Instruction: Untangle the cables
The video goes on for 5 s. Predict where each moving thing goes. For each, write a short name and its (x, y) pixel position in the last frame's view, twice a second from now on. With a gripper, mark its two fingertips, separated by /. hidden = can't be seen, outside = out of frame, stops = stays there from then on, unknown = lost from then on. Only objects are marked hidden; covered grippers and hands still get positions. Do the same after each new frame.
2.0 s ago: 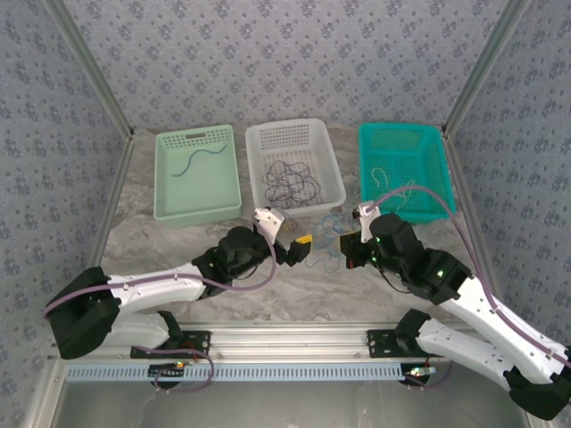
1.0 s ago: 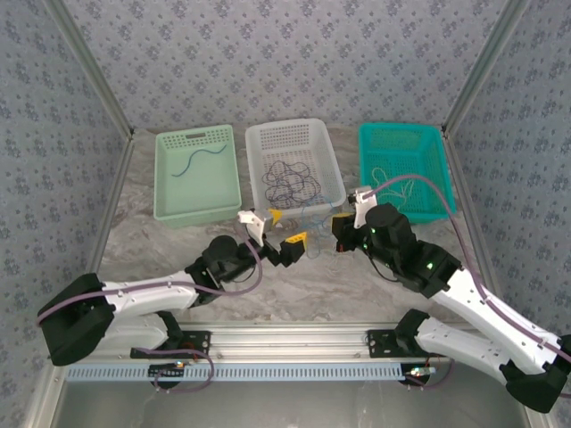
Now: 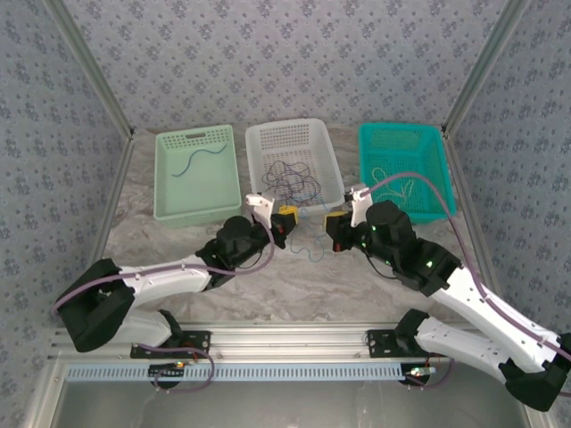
long blue cable: (309, 227) (304, 226) (290, 225) (280, 204) (279, 174) (274, 161) (265, 153) (256, 146) (247, 139) (238, 132) (210, 158)
robot's left gripper: (296, 209)/(296, 209) (270, 200)/(270, 200) (243, 183)/(243, 183) (208, 159)/(241, 176) (205, 200)/(240, 218) (239, 203)/(270, 217) (249, 194)/(278, 204) (244, 181)/(270, 186) (256, 174)/(257, 175) (227, 185)/(227, 185) (198, 202)/(199, 202)
robot's right gripper: (326, 217)/(327, 217) (322, 215)/(322, 214) (305, 212)/(306, 212) (299, 199)/(299, 199) (302, 152)/(302, 152) (296, 138)/(296, 138) (286, 128)/(287, 128) (283, 126)/(283, 126) (282, 125)/(283, 125) (278, 106)/(278, 106) (225, 118)/(225, 118)

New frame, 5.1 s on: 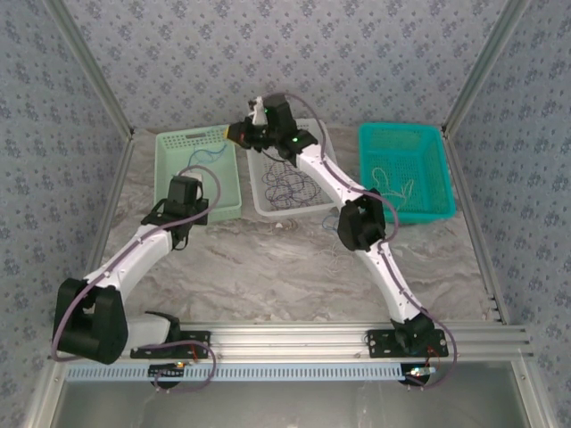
long blue cable: (208, 164) (209, 178) (214, 189) (212, 193) (211, 196) (211, 196) (211, 196) (211, 196) (208, 187) (205, 189) (199, 195)
robot's left gripper: (193, 204)/(193, 204) (184, 207)/(194, 208) (167, 195)/(199, 193) (175, 212)/(203, 207) (193, 239)/(215, 234) (191, 229)/(211, 226) (197, 223)/(204, 221) (201, 220)/(201, 220) (199, 191)/(199, 191) (192, 189)/(195, 189) (187, 186)/(217, 180)
robot's right gripper: (224, 135)/(225, 135) (208, 151)/(220, 161) (209, 147)/(223, 157) (207, 152)/(222, 157) (215, 167)/(230, 171) (215, 163)/(231, 167) (219, 163)/(235, 167) (239, 167)/(254, 171) (260, 170)/(275, 175) (277, 171)/(292, 176) (332, 183)/(351, 188)

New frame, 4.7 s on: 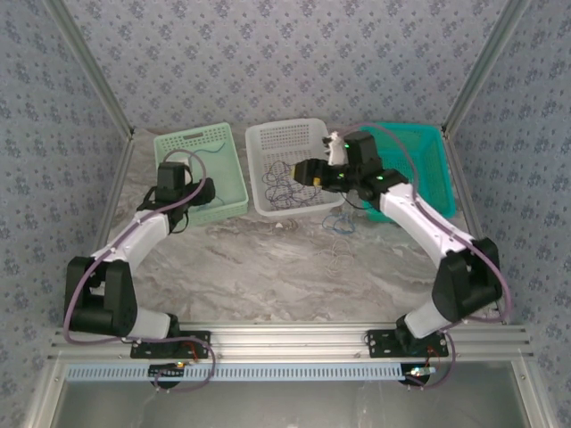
long blue cable: (203, 191) (196, 198) stops
white cable: (338, 252) (338, 252) (338, 252) (338, 252) (338, 252) (330, 248) (317, 240) (310, 234) (310, 231) (319, 224) (341, 220)
robot's left gripper: (183, 190)/(207, 185) (202, 186)/(232, 183) (241, 204)/(270, 210) (239, 210)/(268, 216) (239, 210)/(268, 216) (239, 211)/(268, 217) (271, 214)/(293, 230) (292, 225)/(310, 245) (294, 217)/(316, 231) (287, 226)/(301, 232) (280, 234)/(286, 237)
robot's right gripper: (293, 173)/(309, 178) (339, 197)/(357, 202) (345, 243)/(365, 245) (344, 259)/(359, 257) (343, 259)/(358, 255) (342, 244)/(343, 244) (326, 241)/(326, 241) (321, 234)/(322, 234) (317, 231)/(317, 231) (341, 221)/(341, 221) (357, 217)/(357, 217)

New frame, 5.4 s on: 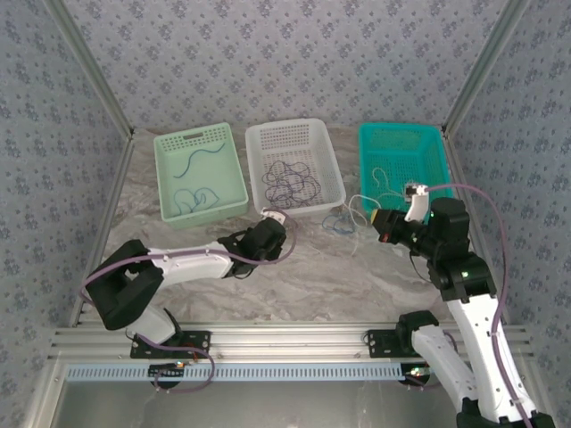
white cable: (359, 216) (364, 206) (377, 185) (389, 176) (364, 185) (348, 190) (345, 189) (342, 191) (341, 197) (340, 205) (331, 212)
robot's left gripper: (270, 235)/(274, 237) (267, 233)/(277, 238) (263, 231)/(282, 239) (265, 229)/(286, 239) (307, 178)/(330, 192) (328, 180)/(345, 194) (334, 176)/(349, 189) (325, 179)/(332, 182) (300, 170)/(303, 172) (291, 169)/(292, 170) (293, 180)/(293, 180)
robot's right gripper: (373, 213)/(373, 213) (381, 206)/(382, 207) (394, 190)/(394, 190) (405, 177)/(405, 177) (370, 186)/(371, 186) (360, 190)/(360, 190) (356, 190)/(356, 190) (354, 192)/(355, 192) (355, 204)/(356, 204) (363, 210)/(364, 210) (360, 220)/(361, 220)

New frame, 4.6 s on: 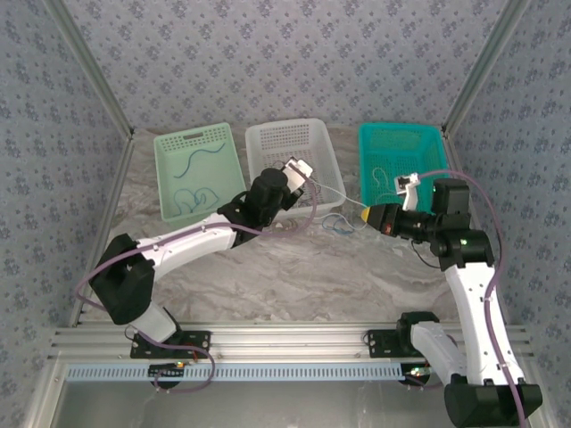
white cable: (340, 207) (329, 213) (357, 195) (382, 179) (407, 163) (415, 167) (408, 193) stops
robot's left gripper: (290, 171)/(291, 171) (297, 184)/(297, 184) (268, 159)/(295, 183) (241, 171)/(275, 185) (242, 196)/(274, 208) (237, 212)/(268, 221) (242, 224)/(269, 230) (230, 225)/(259, 228) (227, 225)/(258, 227) stops
robot's right gripper: (362, 214)/(363, 214) (359, 221)/(360, 221) (384, 189)/(384, 189) (416, 153)/(417, 153) (431, 138)/(432, 138) (426, 158)/(433, 162) (388, 163)/(412, 171) (322, 261)/(338, 259) (310, 266)/(325, 264) (309, 262)/(319, 260) (318, 258)/(319, 258)

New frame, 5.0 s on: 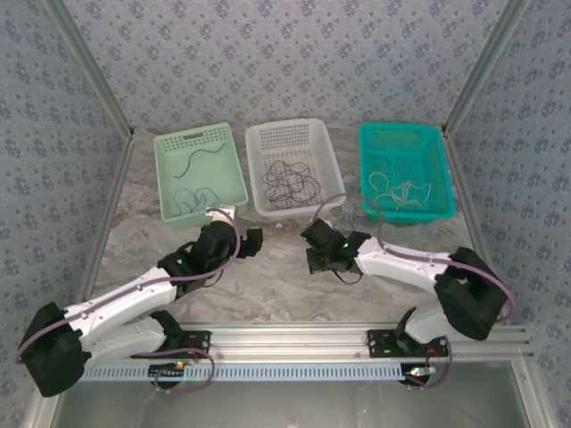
white cable: hidden (320, 256) (320, 258) (320, 258) (320, 258) (320, 256) (319, 253) (319, 250) (310, 235) (304, 233) (325, 217)
robot's left gripper: (225, 227)/(256, 229) (257, 232)/(281, 240) (282, 240)/(297, 257) (297, 246)/(306, 262) (306, 257)/(310, 268) (309, 255)/(310, 255) (305, 245)/(305, 246) (297, 218)/(297, 218) (297, 192)/(298, 192) (296, 181)/(296, 182) (288, 175)/(299, 181)
robot's right gripper: (318, 258)/(319, 258) (331, 247)/(332, 247) (331, 245)/(332, 245) (328, 249)/(329, 249) (333, 244)/(333, 244) (334, 247)/(335, 247) (339, 249)/(340, 249) (337, 257)/(338, 257) (326, 260)/(326, 260) (315, 261)/(315, 260) (324, 233)/(324, 233)

